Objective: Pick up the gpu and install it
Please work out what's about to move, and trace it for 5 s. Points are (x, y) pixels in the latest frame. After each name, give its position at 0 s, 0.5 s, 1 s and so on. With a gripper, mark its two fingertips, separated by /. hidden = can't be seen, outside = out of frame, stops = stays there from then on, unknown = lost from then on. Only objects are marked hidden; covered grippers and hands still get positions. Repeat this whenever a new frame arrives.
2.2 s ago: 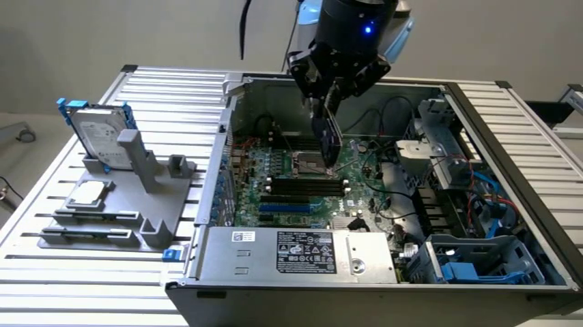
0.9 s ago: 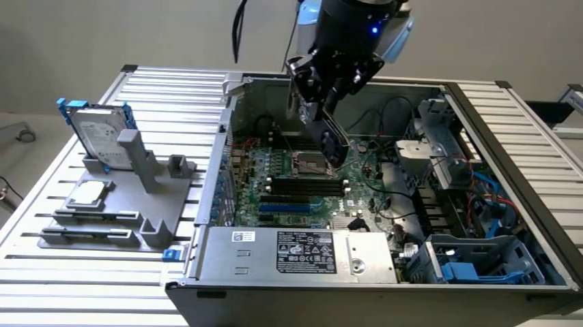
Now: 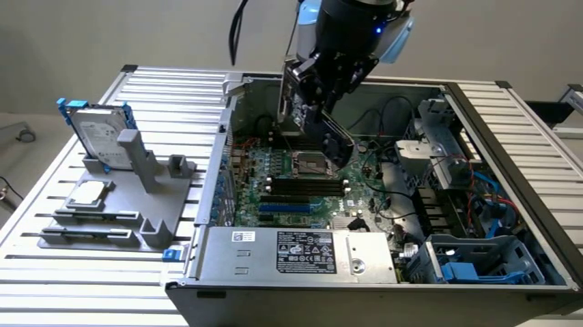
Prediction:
graphics card: (317, 124) (315, 124) (313, 122) (311, 122) (310, 122) (309, 123) (308, 125) (308, 127) (307, 129) (305, 131) (305, 135)
gripper: (321, 114)/(312, 117) (320, 115)/(312, 118) (318, 115)/(311, 119) (317, 114)/(310, 119) (315, 114)/(309, 119) (314, 115)/(309, 121) (313, 116)/(308, 123) (312, 119)/(308, 125) (312, 121)/(309, 128) (311, 124)/(309, 131) (311, 128)/(309, 135)

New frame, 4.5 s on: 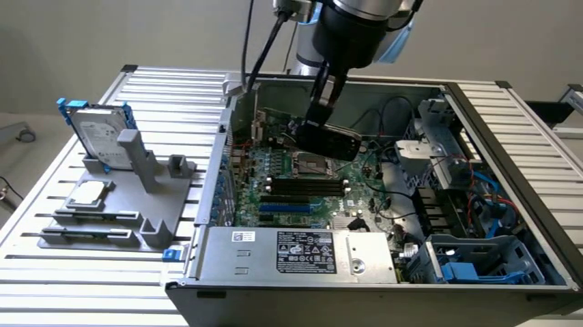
graphics card: (305, 131) (305, 135) (305, 140) (304, 144) (302, 149) (299, 154) (297, 159) (296, 162) (296, 166) (295, 173) (293, 177)
gripper: (311, 124)/(309, 131) (311, 128)/(309, 135) (311, 132)/(309, 140) (310, 136)/(310, 143) (309, 140)/(310, 147) (306, 144)/(306, 152) (301, 151)/(302, 159) (301, 154)/(301, 162) (301, 156)/(301, 164) (300, 162)/(300, 171) (298, 168)/(299, 177)

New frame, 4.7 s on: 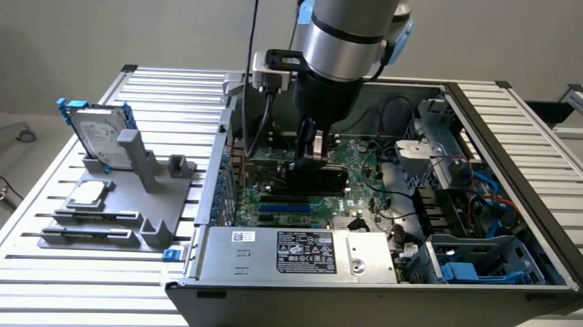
graphics card: (294, 175) (293, 178) (292, 181) (290, 184) (290, 186) (289, 188) (288, 189) (287, 190) stops
gripper: (299, 165)/(300, 173) (298, 170)/(298, 178) (298, 171)/(298, 179) (295, 174)/(295, 182) (294, 176)/(294, 184) (293, 178)/(294, 186) (292, 179)/(292, 187) (291, 180)/(291, 188) stops

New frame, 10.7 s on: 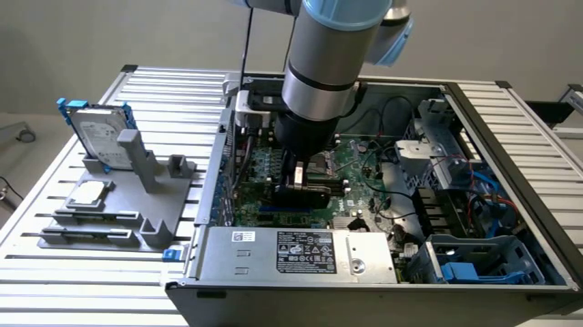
gripper: (285, 186)/(285, 195) (285, 187)/(285, 195) (285, 187)/(285, 196) (285, 188)/(285, 197) (285, 188)/(285, 197) (285, 183)/(285, 198) (285, 175)/(286, 194) (285, 166)/(286, 185) (286, 167)/(286, 178) (287, 171)/(288, 173) (288, 172)/(288, 172)

